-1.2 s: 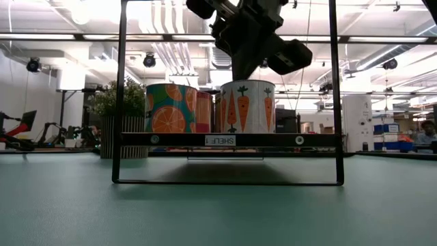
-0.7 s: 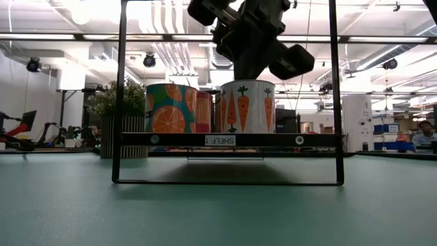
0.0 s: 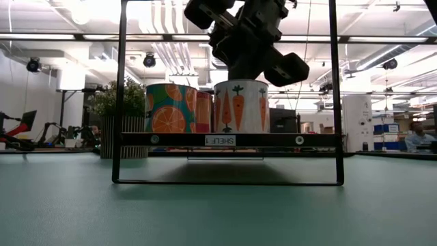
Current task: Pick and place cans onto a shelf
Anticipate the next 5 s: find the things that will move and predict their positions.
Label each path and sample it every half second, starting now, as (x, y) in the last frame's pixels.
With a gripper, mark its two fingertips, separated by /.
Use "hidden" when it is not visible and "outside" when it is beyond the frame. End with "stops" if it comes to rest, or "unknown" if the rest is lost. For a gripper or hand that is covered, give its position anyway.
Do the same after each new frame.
robot's left gripper: outside outside outside outside outside (142, 9)/(142, 9) (134, 35)/(134, 35) (137, 26)/(137, 26) (132, 23)/(132, 23) (115, 38)/(115, 38) (98, 35)/(98, 35)
robot's right gripper: (234, 94)/(234, 94) (227, 97)/(227, 97) (225, 94)/(225, 94) (228, 75)/(228, 75) (252, 21)/(252, 21) outside (289, 3)/(289, 3) (299, 20)/(299, 20) (319, 13)/(319, 13) (334, 14)/(334, 14) (345, 15)/(345, 15)

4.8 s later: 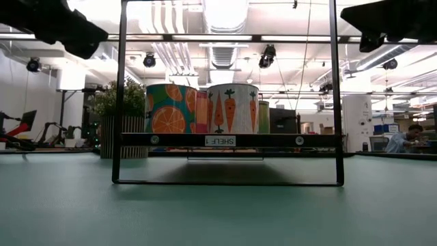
robot's left gripper: (105, 35)/(105, 35) (93, 33)/(93, 33) (87, 32)/(87, 32) (85, 40)/(85, 40) (86, 41)/(86, 41) (90, 39)/(90, 39) stops
robot's right gripper: (341, 13)/(341, 13) (350, 16)/(350, 16) (354, 23)/(354, 23) (353, 32)/(353, 32) (349, 55)/(349, 55) (349, 63)/(349, 63) stops

